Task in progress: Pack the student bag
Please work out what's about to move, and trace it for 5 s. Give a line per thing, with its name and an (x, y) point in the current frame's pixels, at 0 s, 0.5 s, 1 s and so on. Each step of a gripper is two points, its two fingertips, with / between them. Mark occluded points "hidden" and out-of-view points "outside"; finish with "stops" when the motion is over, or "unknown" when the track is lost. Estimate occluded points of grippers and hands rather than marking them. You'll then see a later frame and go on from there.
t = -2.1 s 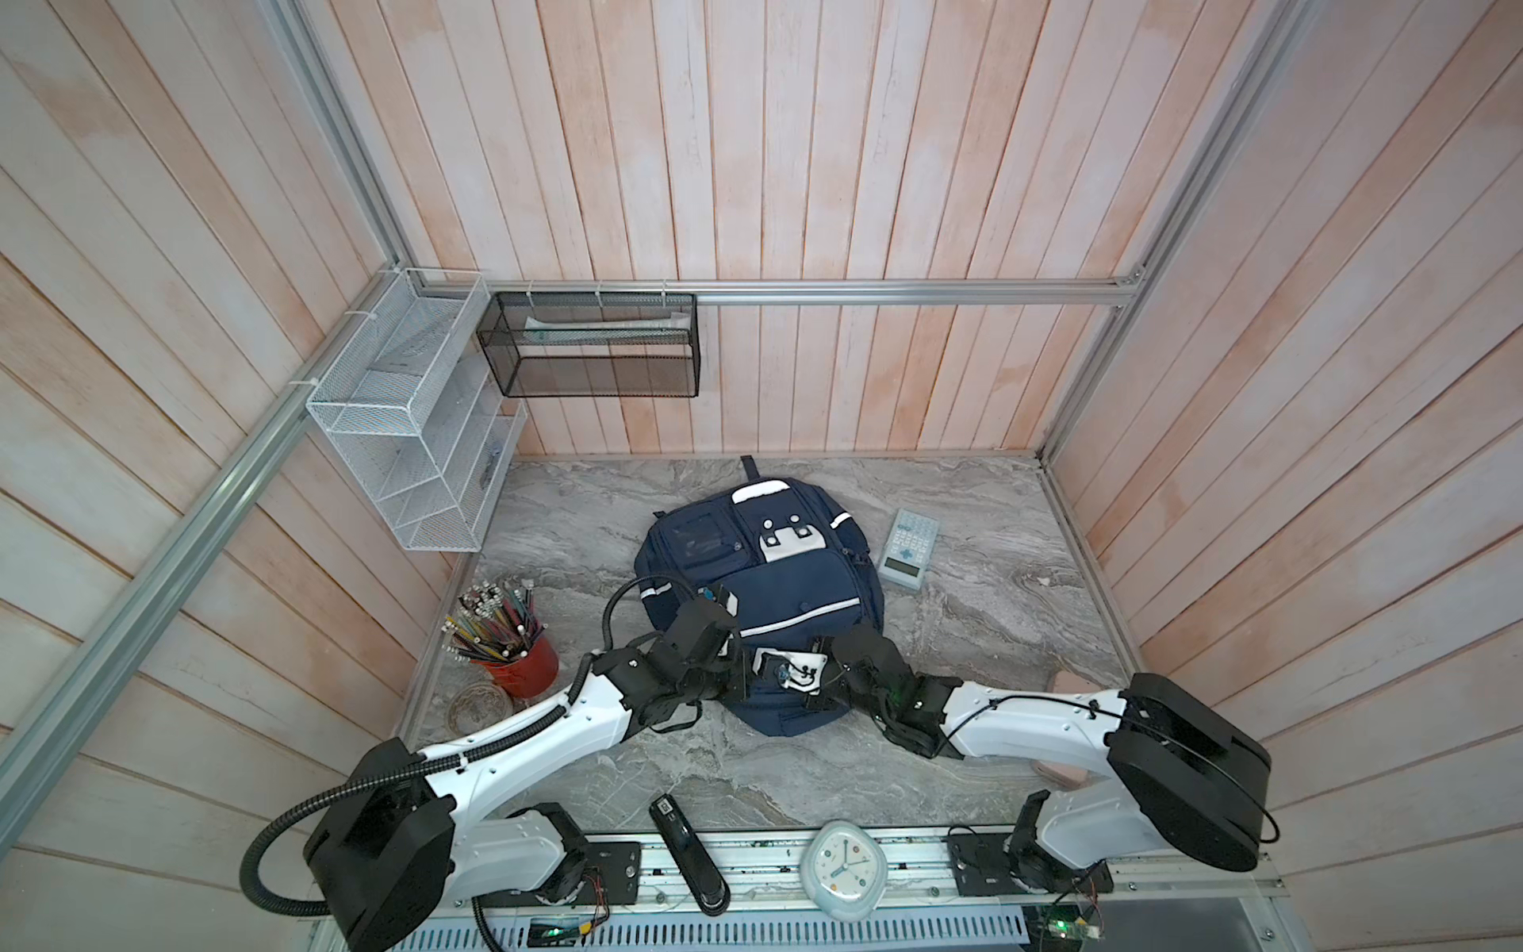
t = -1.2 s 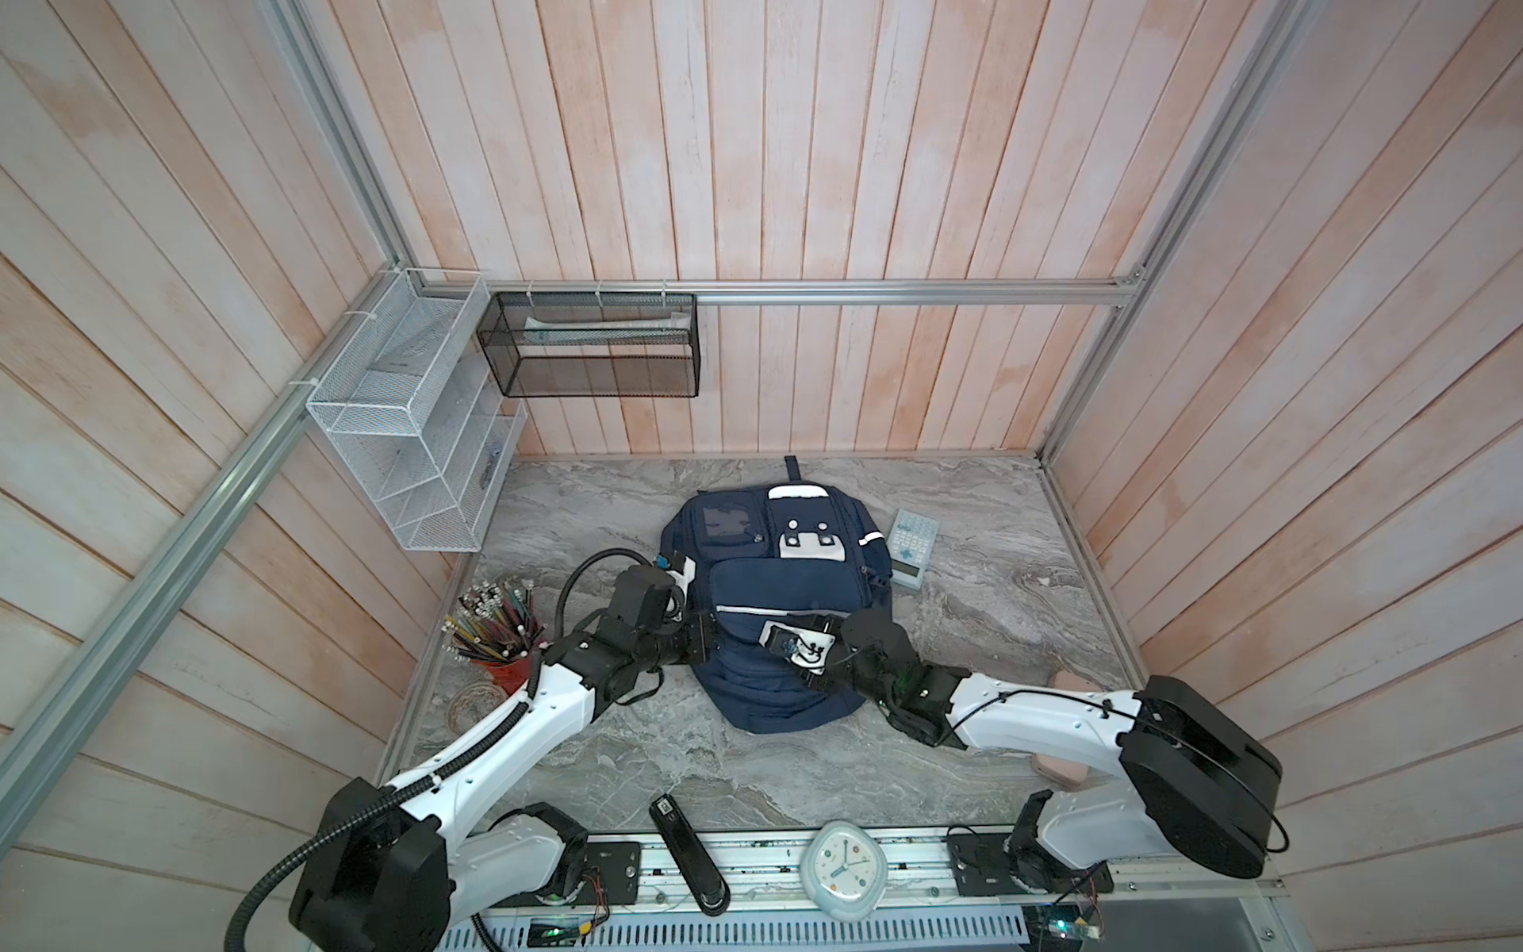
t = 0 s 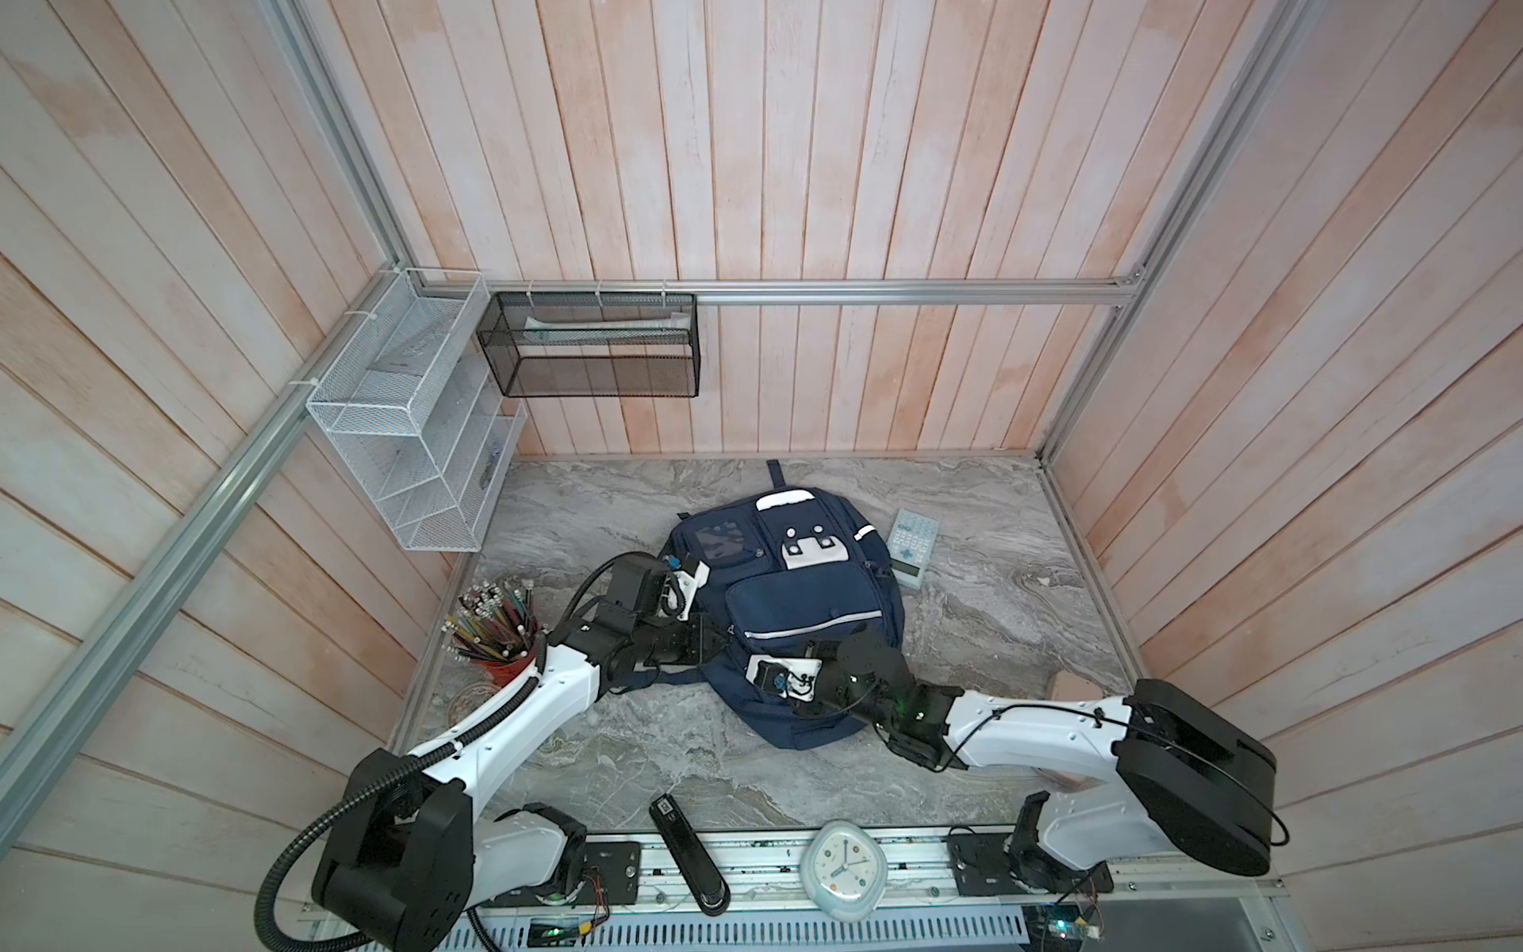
light blue calculator: (909, 547) (909, 547) (909, 547) (909, 547) (909, 548) (909, 552) (905, 554) (908, 558) (928, 578) (946, 599) (948, 605)
robot's left gripper: (723, 637)/(728, 637) (687, 603)/(712, 603) (768, 591)/(815, 625) (754, 572)/(787, 582) (759, 624)/(788, 631) (800, 563)/(852, 583) (833, 619)/(875, 647) (842, 621)/(883, 650) (862, 630)/(872, 637) (867, 633)/(868, 634) (859, 598)/(860, 598)
robot's right gripper: (762, 657)/(763, 654) (768, 678)/(772, 658) (838, 643)/(879, 617) (868, 622)/(895, 627) (830, 557)/(852, 560) (891, 522)/(938, 537) (891, 529)/(939, 543) (887, 543)/(929, 548) (923, 575)/(968, 581) (925, 586)/(970, 594) (934, 586)/(981, 595)

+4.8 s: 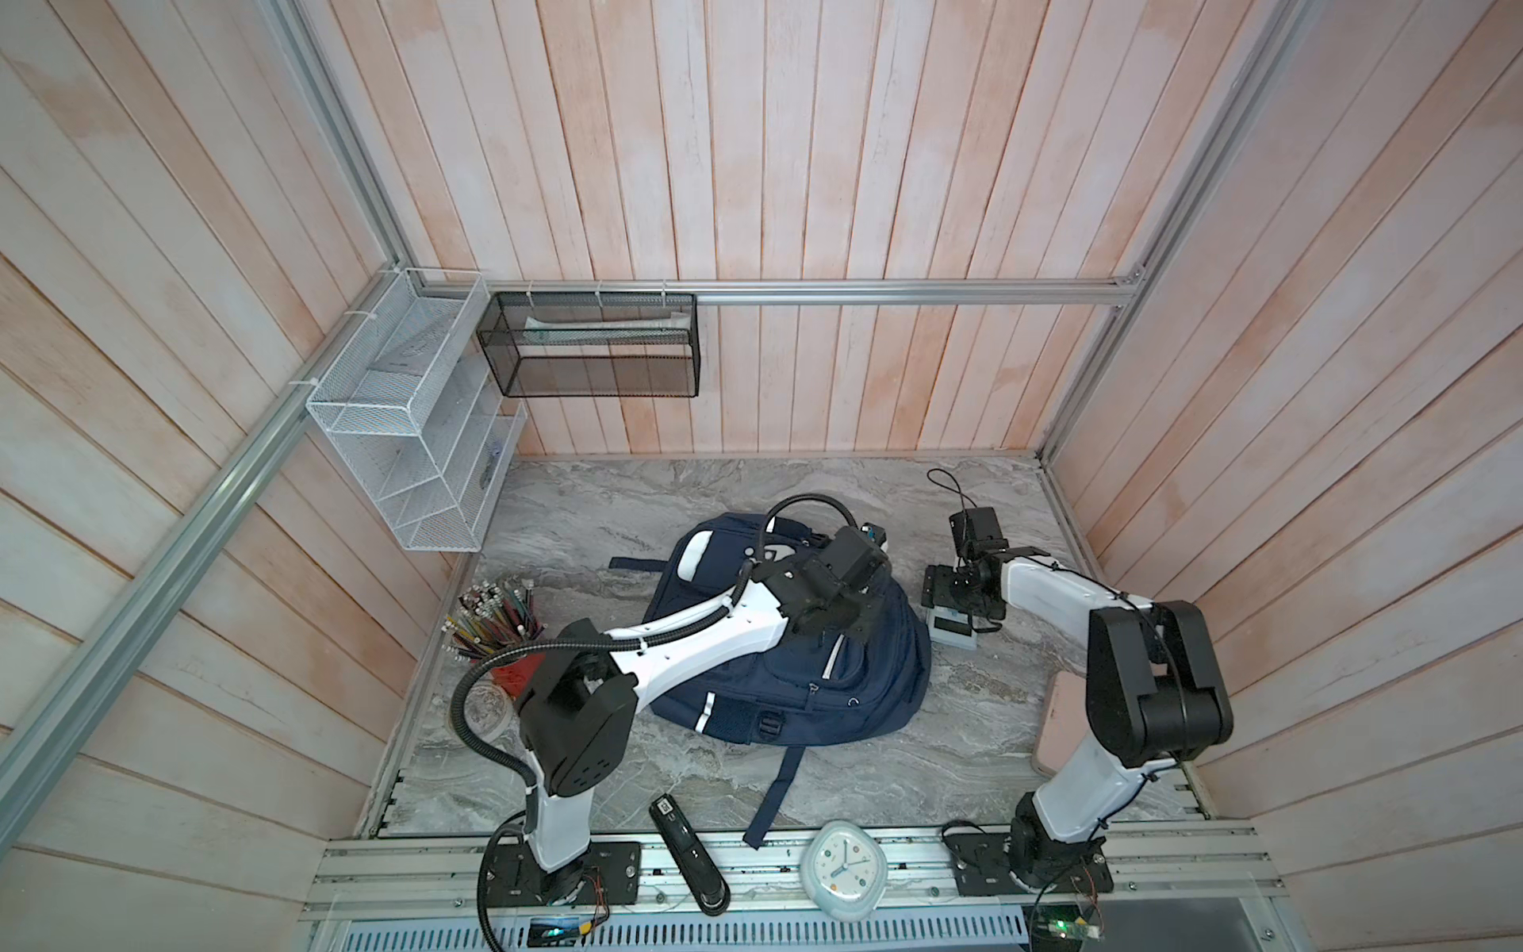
light blue calculator: (952, 609) (942, 597) (885, 631) (873, 638) hidden hidden hidden hidden hidden hidden hidden
robot's left gripper: (865, 608)/(866, 609) (860, 603)/(861, 603) (862, 598)/(863, 598) (855, 593)/(856, 593) (861, 600)/(862, 600) (854, 596)/(862, 597) (840, 594)/(879, 600) (767, 638)/(805, 639) (784, 646)/(797, 645) (781, 641)/(781, 641) (784, 627)/(785, 627)
robot's right gripper: (929, 596)/(976, 604) (918, 588)/(966, 595) (855, 613)/(897, 620) (842, 613)/(887, 626) (843, 622)/(859, 627) (845, 621)/(864, 628) (879, 659)/(902, 661) (812, 708)/(842, 703) (807, 703)/(821, 702) (848, 700)/(850, 699) (873, 677)/(875, 677)

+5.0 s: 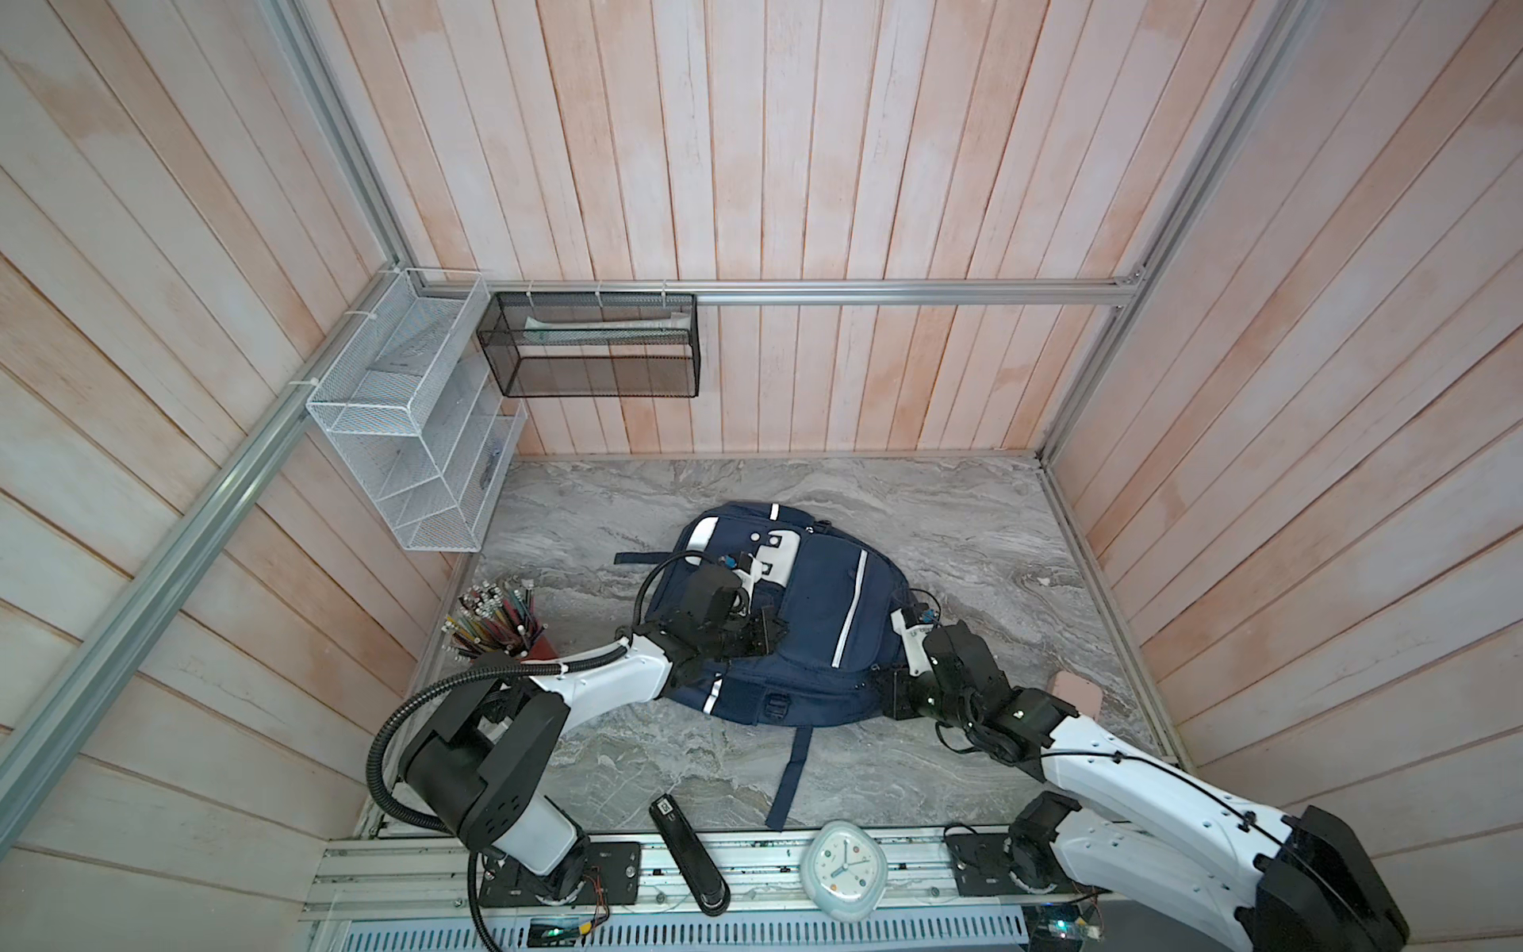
navy blue backpack: (781, 616) (790, 597) (782, 599) (774, 601) (779, 599) (793, 595) (807, 590) (787, 597) stops
robot's left gripper: (784, 627)/(785, 627) (746, 582)/(767, 578) (754, 651)/(780, 646) (752, 638)/(754, 638) (720, 614)/(723, 613) (710, 604)/(736, 597) (757, 635)/(758, 634) (771, 649)/(772, 649) (789, 645)/(816, 644) (642, 548)/(697, 558) (557, 586)/(608, 584)
robot's right gripper: (873, 677)/(875, 677) (826, 683)/(828, 682) (781, 683)/(783, 682) (836, 655)/(838, 655) (852, 656)/(854, 655) (777, 678)/(779, 677) (783, 676)/(785, 676) (843, 647)/(844, 647) (873, 613)/(904, 611) (964, 556)/(1017, 563) (967, 576)/(1020, 578)

